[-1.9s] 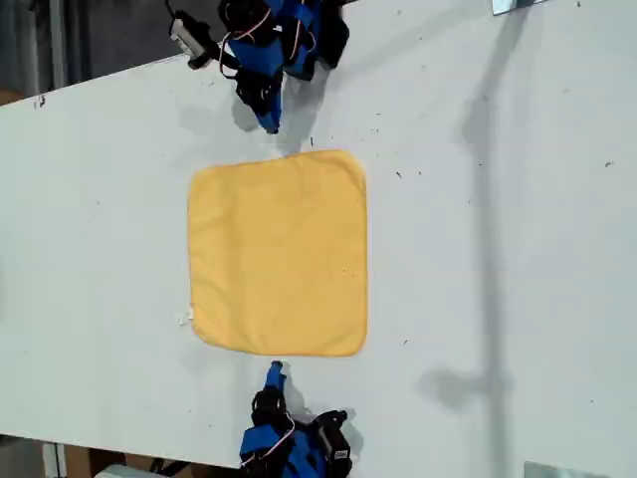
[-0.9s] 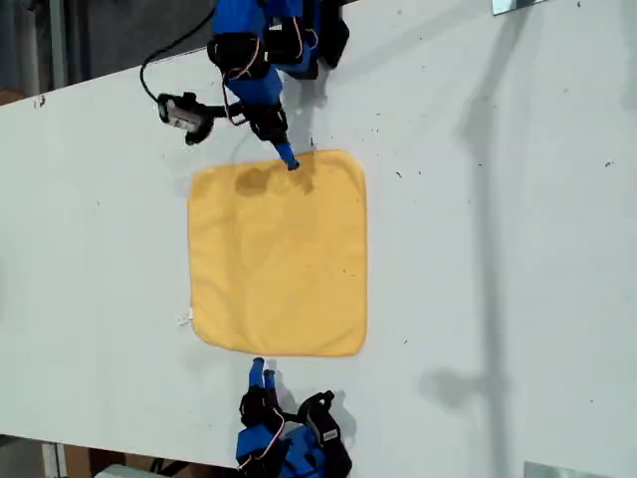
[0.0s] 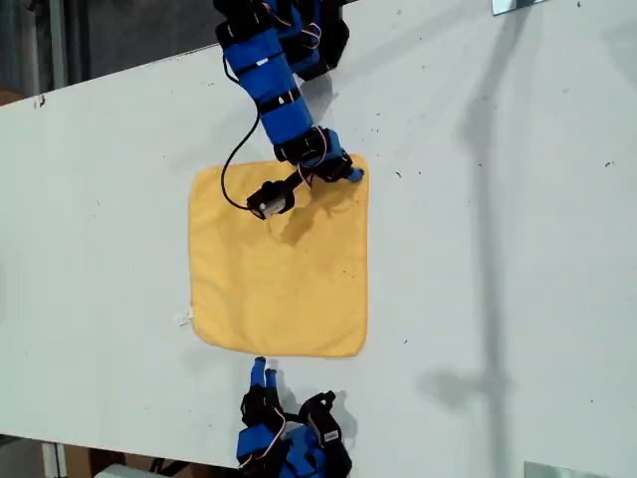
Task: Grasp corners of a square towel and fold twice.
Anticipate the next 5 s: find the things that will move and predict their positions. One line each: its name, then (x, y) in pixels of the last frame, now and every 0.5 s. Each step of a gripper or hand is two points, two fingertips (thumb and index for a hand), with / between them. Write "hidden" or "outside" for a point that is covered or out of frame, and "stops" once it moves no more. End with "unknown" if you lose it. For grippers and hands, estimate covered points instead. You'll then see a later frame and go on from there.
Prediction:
yellow square towel: (280, 256) (278, 257) (278, 257) (274, 257) (264, 256) (254, 255) (219, 259) (196, 262) (203, 261) (211, 261) (216, 261)
left gripper: (359, 176)/(352, 167) (348, 174)/(348, 168) (347, 174)/(347, 168) (338, 175)/(338, 169) (309, 175)/(311, 170) (281, 176)/(283, 171) (204, 183)/(207, 179) (156, 190)/(160, 186) (172, 190)/(176, 186) (194, 185)/(197, 181) (216, 182)/(218, 178)
right gripper: (261, 357)/(271, 369) (263, 358)/(272, 371) (313, 345)/(319, 364) (341, 335)/(345, 357) (318, 335)/(319, 351) (294, 335)/(293, 345) (207, 342)/(209, 349) (151, 347)/(155, 353) (169, 346)/(172, 352) (191, 343)/(193, 350) (210, 343)/(212, 350)
hand on the right: outside outside outside outside outside outside outside (561, 73)/(550, 47) (589, 67)/(579, 48) (619, 60)/(612, 50) outside

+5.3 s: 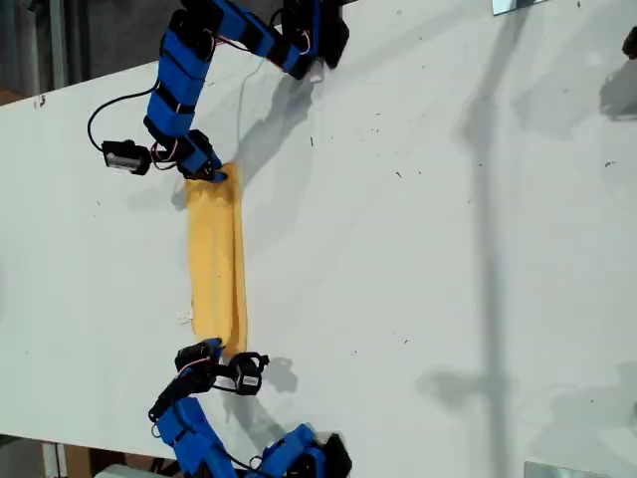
yellow square towel: (217, 261) (218, 261) (218, 261) (218, 261) (216, 257) (213, 224) (209, 212) (205, 206) (201, 201) (203, 209) (205, 214)
left gripper: (224, 178)/(224, 173) (227, 197)/(224, 169) (220, 193)/(218, 161) (216, 192)/(214, 158) (219, 187)/(217, 160) (216, 151)/(212, 133) (201, 159)/(199, 147) (184, 181)/(184, 173) (166, 202)/(169, 198) (191, 230)/(195, 226) (200, 248)/(199, 232)
right gripper: (219, 340)/(222, 348) (235, 331)/(241, 352) (249, 330)/(254, 350) (245, 338)/(252, 357) (235, 377)/(247, 390) (256, 370)/(268, 382) (261, 367)/(273, 379) stops
hand on the right: outside outside outside outside outside outside outside outside (608, 98)/(610, 85) (611, 134)/(618, 73) (620, 107)/(611, 59)

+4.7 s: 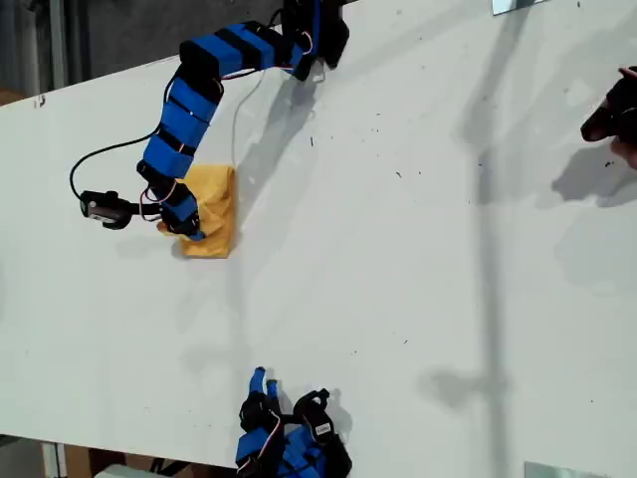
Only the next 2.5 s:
left gripper: (199, 239)/(203, 235) (200, 252)/(197, 230) (198, 177)/(200, 170) (252, 142)/(256, 138) (272, 131)/(276, 126) (274, 130)/(278, 125)
right gripper: (261, 367)/(273, 379) (261, 367)/(272, 379) (261, 367)/(272, 379) (262, 367)/(272, 379) (279, 367)/(284, 375) (281, 369)/(285, 375)
hand on the right: (612, 146)/(620, 70) (624, 87)/(606, 54) outside outside outside outside

